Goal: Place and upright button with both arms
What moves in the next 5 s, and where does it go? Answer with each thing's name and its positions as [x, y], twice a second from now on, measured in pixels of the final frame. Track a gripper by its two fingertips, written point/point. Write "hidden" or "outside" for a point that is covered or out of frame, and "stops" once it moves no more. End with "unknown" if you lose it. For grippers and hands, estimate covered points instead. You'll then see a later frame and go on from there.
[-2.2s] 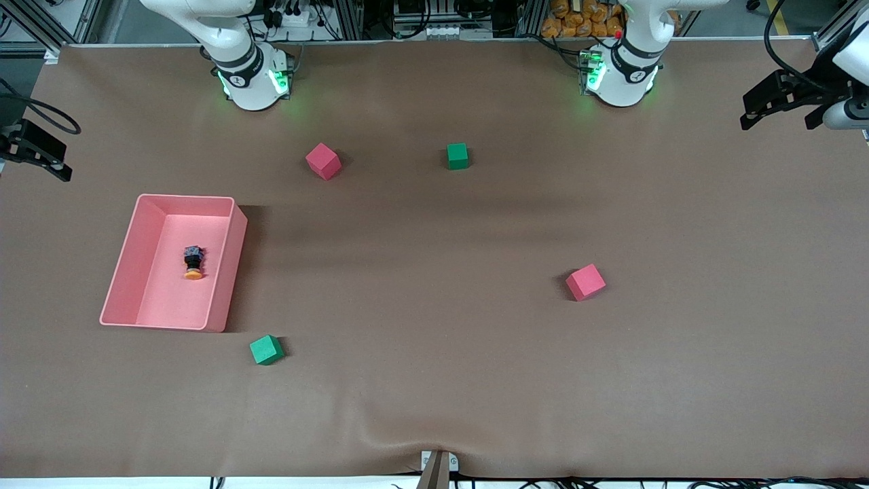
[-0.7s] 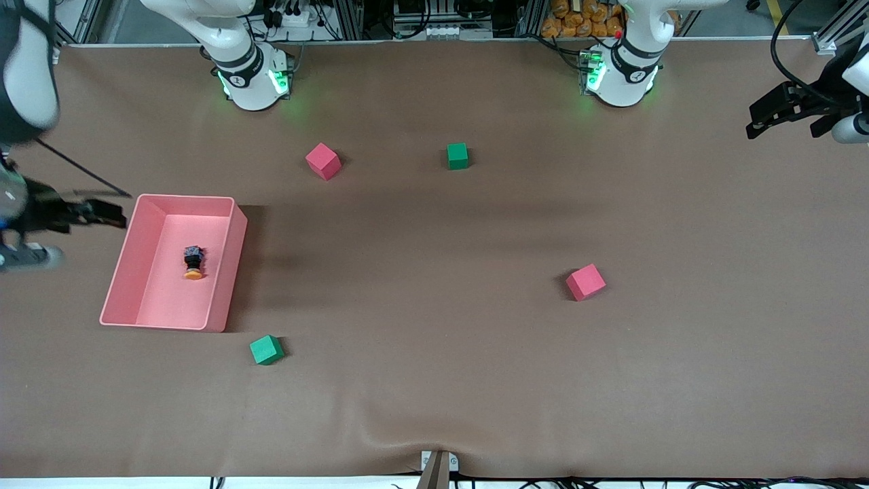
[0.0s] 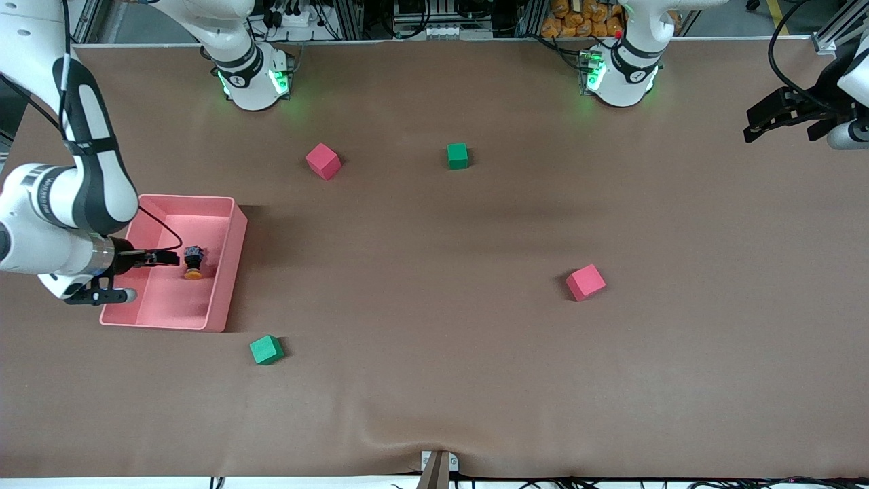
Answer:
black button with orange cap: [194, 262] [194, 262] [195, 262] [203, 260] [211, 258] [244, 257] [383, 257] [445, 254] [467, 251] stops
robot's left gripper: [748, 138]/[808, 135] [748, 138]/[808, 135] [747, 138]/[807, 135] [745, 139]/[805, 136] [741, 142]/[800, 139] [741, 141]/[800, 139] [740, 141]/[799, 139] [738, 141]/[797, 139] [735, 144]/[794, 142] [733, 144]/[791, 143] [713, 151]/[770, 151]
robot's right gripper: [139, 262]/[175, 261] [161, 267]/[194, 265] [177, 266]/[202, 266] [175, 266]/[187, 265] [155, 265]/[168, 265] [233, 263]/[248, 264] [382, 267]/[397, 268] [453, 255]/[466, 255] [466, 252]/[478, 251] [452, 256]/[484, 253] [402, 275]/[441, 278]

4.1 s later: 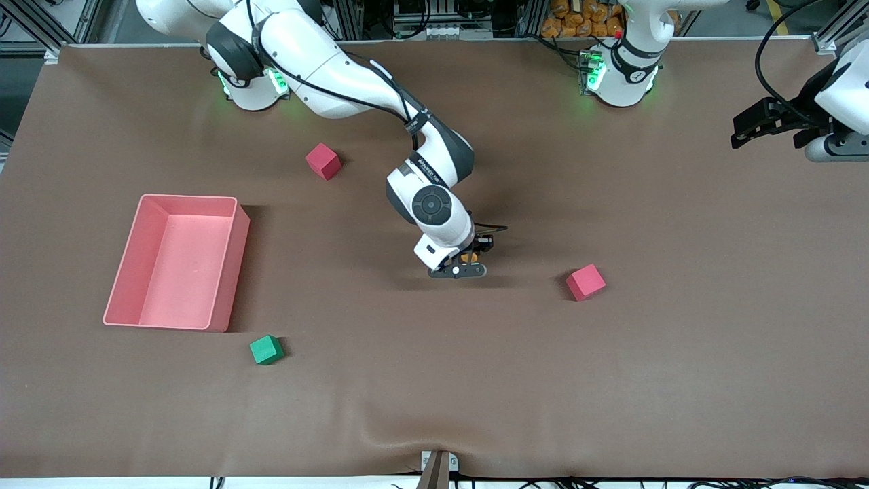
robot's left gripper: [735, 144]/[793, 142] [729, 145]/[787, 144] [703, 153]/[760, 155] [633, 173]/[684, 182] [577, 196]/[624, 206] [554, 211]/[598, 222] [526, 210]/[566, 222] [478, 214]/[515, 225] [458, 222]/[493, 232] [458, 227]/[494, 233] [456, 237]/[491, 242]
robot's right gripper: [464, 252]/[478, 251] [448, 259]/[483, 257] [376, 279]/[417, 283] [200, 290]/[246, 294] [84, 242]/[133, 247] [41, 172]/[99, 179] [60, 168]/[116, 174] [45, 163]/[103, 171] [43, 167]/[103, 174] [53, 168]/[112, 172] [53, 170]/[112, 171]

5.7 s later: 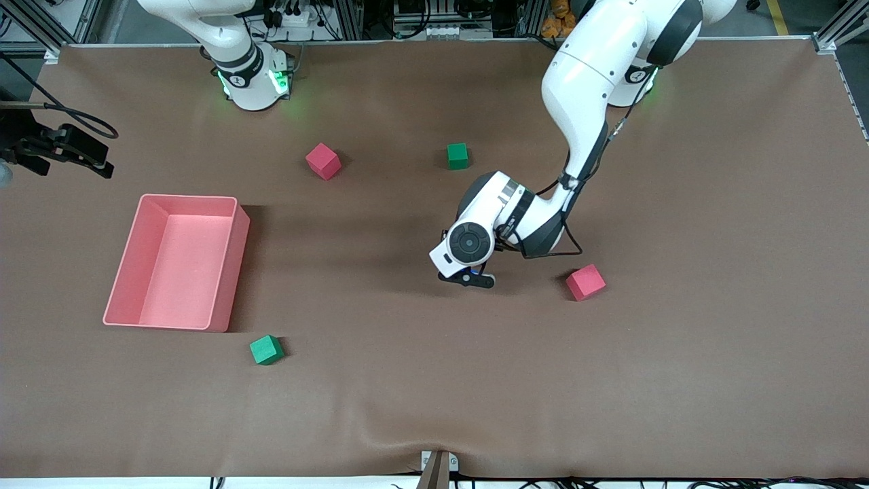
robot's left gripper: [456, 239]/[490, 244] [456, 241]/[489, 246] [459, 242]/[487, 246] [464, 242]/[478, 244] [455, 248]/[470, 249] [429, 254]/[444, 253] [391, 252]/[407, 250] [392, 252]/[407, 247] [399, 260]/[414, 257] stops

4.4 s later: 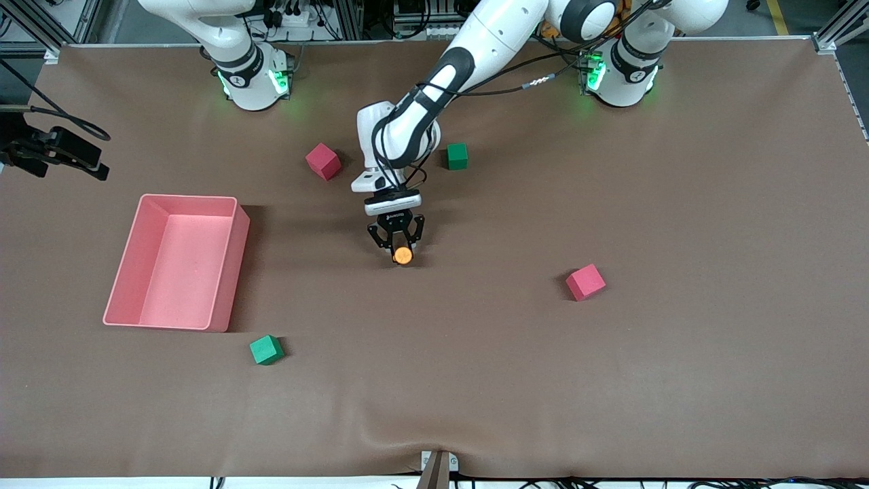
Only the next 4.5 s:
robot's left gripper: [396, 263]/[411, 260] [398, 265]/[412, 262] [397, 264]/[416, 261] [379, 240]/[412, 231] [371, 188]/[402, 168] [421, 172]/[458, 146] [548, 186]/[599, 164] [658, 202]/[717, 188] [732, 155]/[793, 152] [742, 149]/[801, 145]

